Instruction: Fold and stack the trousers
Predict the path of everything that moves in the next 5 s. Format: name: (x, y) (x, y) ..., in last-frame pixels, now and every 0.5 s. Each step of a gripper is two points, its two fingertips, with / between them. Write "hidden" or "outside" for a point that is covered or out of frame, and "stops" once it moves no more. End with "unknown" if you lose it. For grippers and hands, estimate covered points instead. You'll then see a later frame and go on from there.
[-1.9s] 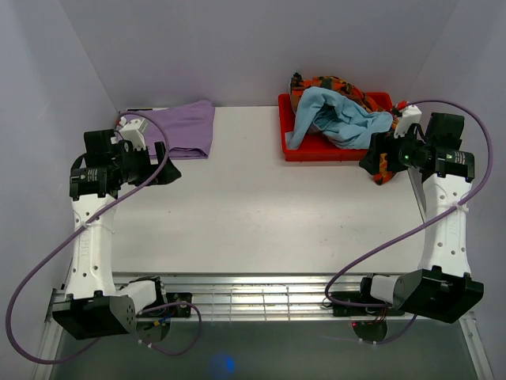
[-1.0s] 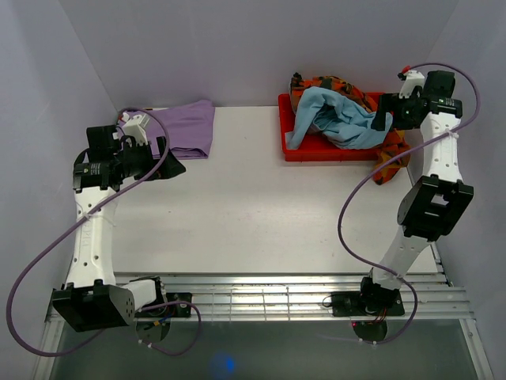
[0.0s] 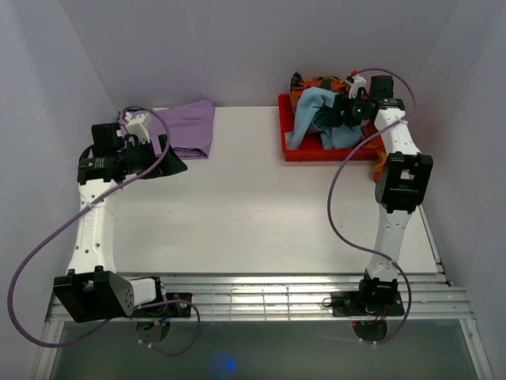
light blue trousers: (327, 119) (326, 120) (329, 119) (327, 118) (334, 106) (333, 105) (295, 173) (281, 195) (276, 186) (273, 180) (263, 178)
robot's left gripper: (166, 170)/(186, 167) (165, 169)/(186, 167) (166, 169)/(186, 167) (165, 169)/(186, 166) (160, 167)/(182, 164) (151, 156)/(175, 154) (156, 152)/(179, 153) (180, 177)/(196, 185) (251, 209)/(258, 233) (297, 223)/(297, 248) (265, 214)/(265, 214)
robot's right gripper: (323, 124)/(335, 123) (314, 127)/(329, 124) (350, 104)/(373, 102) (342, 123)/(356, 123) (351, 79)/(354, 79) (358, 38)/(362, 35) (292, 121)/(294, 119) (256, 170)/(268, 162) (306, 161)/(324, 153) (307, 189)/(320, 184) (319, 192)/(326, 189)

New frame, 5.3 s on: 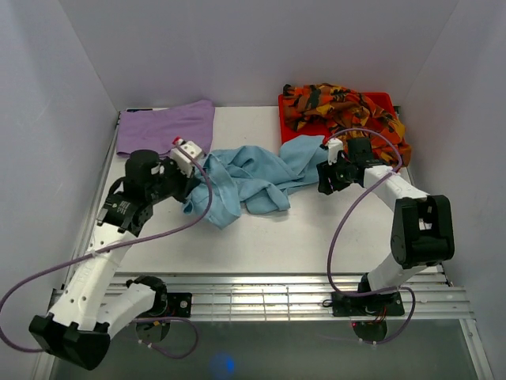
light blue trousers: (251, 177) (225, 182) (223, 182) (214, 181) (202, 182) (205, 191) (218, 205) (221, 209) (221, 208) (228, 213) (244, 221)
robot's left gripper: (198, 179)/(198, 179) (157, 186)/(157, 186) (150, 183)/(150, 183) (146, 181)/(146, 181) (123, 172)/(123, 172) (120, 174)/(120, 174) (106, 186)/(106, 186) (103, 189)/(103, 189) (105, 189)/(105, 189) (106, 188)/(106, 188) (118, 196)/(118, 196)
robot's right gripper: (319, 190)/(330, 184) (294, 183)/(302, 162) (287, 202)/(286, 180) (288, 177)/(288, 177) (304, 158)/(304, 158) (336, 198)/(336, 198) (316, 217)/(319, 193) (298, 177)/(304, 154) (287, 152)/(289, 144) (306, 144)/(306, 144) (326, 223)/(326, 223)

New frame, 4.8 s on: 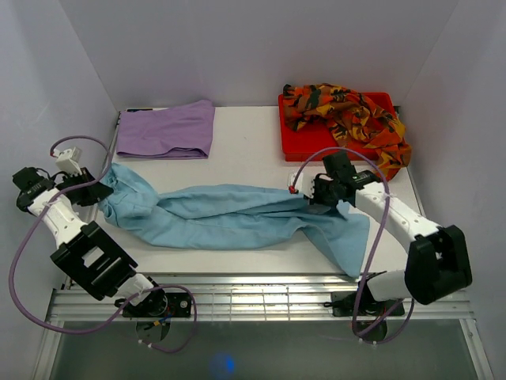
light blue trousers: (235, 218) (263, 227) (279, 236) (275, 236) (277, 235) (280, 225) (277, 212) (277, 212) (277, 211) (273, 204) (273, 203)
robot's left gripper: (112, 189)/(112, 189) (134, 212)/(134, 212) (113, 191)/(127, 189) (122, 182)/(139, 197) (137, 232)/(149, 241) (134, 189)/(134, 189) (111, 171)/(125, 178) (124, 179)/(137, 190) (135, 184)/(145, 194) (135, 192)/(145, 202) (132, 185)/(145, 200)
robot's right gripper: (318, 199)/(318, 199) (364, 220)/(364, 220) (374, 217)/(374, 217) (373, 218)/(373, 218) (373, 217)/(373, 217) (370, 200)/(370, 200) (372, 203)/(385, 187) (362, 251)/(370, 234) (363, 262)/(369, 250) (358, 227)/(366, 214) (369, 249)/(377, 229)

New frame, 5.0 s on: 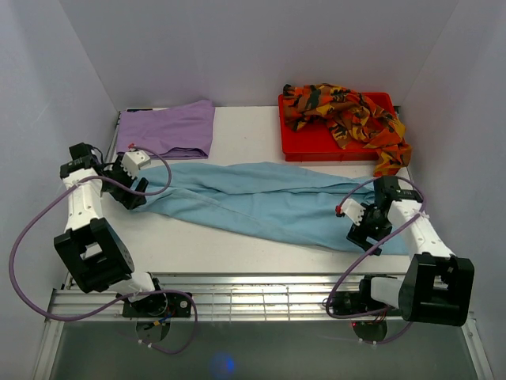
light blue trousers: (273, 203) (273, 203) (269, 201) (249, 189) (249, 188) (249, 198) (253, 230) (240, 225) (233, 213) (239, 202) (238, 201)
robot's left gripper: (132, 186)/(146, 201) (135, 195)/(150, 210) (136, 202)/(140, 205) (119, 168)/(119, 168) (130, 165)/(130, 165) (138, 192)/(138, 192) (108, 221)/(108, 221) (90, 193)/(90, 193) (77, 177)/(77, 177) (120, 163)/(120, 163) (92, 161)/(115, 161)
robot's right gripper: (369, 253)/(377, 233) (375, 259)/(379, 246) (378, 237)/(378, 237) (386, 184)/(386, 184) (361, 177)/(361, 177) (360, 200)/(360, 200) (372, 230)/(372, 230) (386, 210)/(386, 210) (387, 187)/(387, 187) (367, 174)/(367, 173) (375, 173)/(392, 154)

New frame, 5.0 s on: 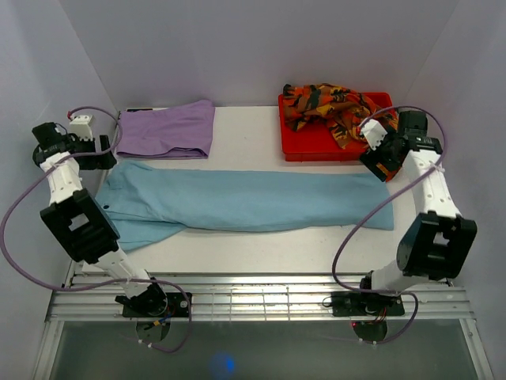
robot's left gripper: (92, 161)/(115, 161) (127, 232)/(143, 244) (141, 236)/(154, 252) (139, 232)/(151, 247) (145, 239)/(145, 239) (127, 240)/(127, 240) (117, 236)/(117, 236) (120, 234)/(120, 234) (121, 234)/(121, 234) (122, 233)/(122, 233) (110, 242)/(110, 242)
robot's right gripper: (375, 173)/(392, 154) (363, 234)/(372, 216) (352, 206)/(359, 190) (356, 234)/(361, 216) (360, 199)/(360, 199) (354, 175)/(354, 175) (357, 189)/(365, 177) (364, 219)/(368, 210) (339, 235)/(341, 223) (346, 225)/(346, 225) (362, 247)/(362, 247)

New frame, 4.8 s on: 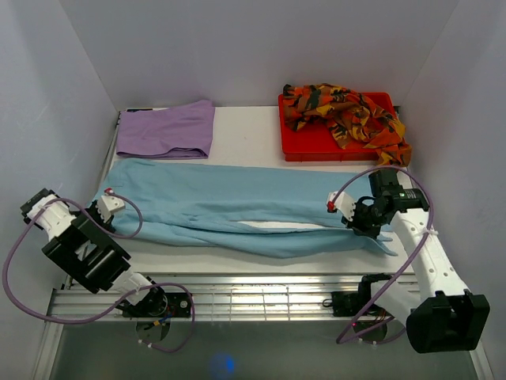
light blue trousers: (236, 207) (236, 215) (236, 221) (233, 217) (229, 208) (227, 205) (227, 205) (228, 203) (228, 199) (227, 200) (226, 203)
robot's left gripper: (114, 230)/(114, 230) (110, 254)/(111, 255) (98, 198)/(108, 209) (135, 203)/(140, 205) (141, 176)/(148, 177) (166, 174)/(176, 186) (233, 211)/(234, 223) (231, 219)/(231, 219) (219, 199)/(219, 199) (214, 203)/(214, 203) (209, 222)/(209, 222)
robot's right gripper: (357, 233)/(357, 233) (365, 259)/(370, 244) (362, 214)/(369, 203) (357, 206)/(365, 199) (354, 179)/(364, 172) (376, 239)/(383, 225) (373, 267)/(375, 255) (378, 244)/(378, 244) (384, 227)/(384, 227) (381, 225)/(381, 225) (383, 261)/(385, 241)

